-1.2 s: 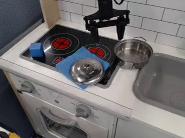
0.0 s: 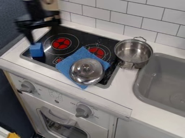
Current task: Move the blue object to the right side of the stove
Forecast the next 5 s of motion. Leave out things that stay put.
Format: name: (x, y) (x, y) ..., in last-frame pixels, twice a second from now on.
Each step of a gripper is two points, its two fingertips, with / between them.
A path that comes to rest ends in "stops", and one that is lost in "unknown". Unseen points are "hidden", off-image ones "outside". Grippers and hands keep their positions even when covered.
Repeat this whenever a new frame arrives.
blue cube: (36, 50) (36, 50) (36, 50) (37, 50) (39, 44) (50, 36) (93, 45) (111, 65) (117, 82) (118, 84) (118, 85)
black robot gripper: (33, 44)/(55, 37) (14, 51)/(36, 47) (22, 55)/(43, 52) (28, 59)/(48, 57) (33, 53)/(49, 51) (44, 46)/(60, 42) (84, 55)/(102, 52) (102, 75)/(120, 76) (107, 90)/(125, 93) (103, 92)/(125, 96) (101, 93)/(125, 98)

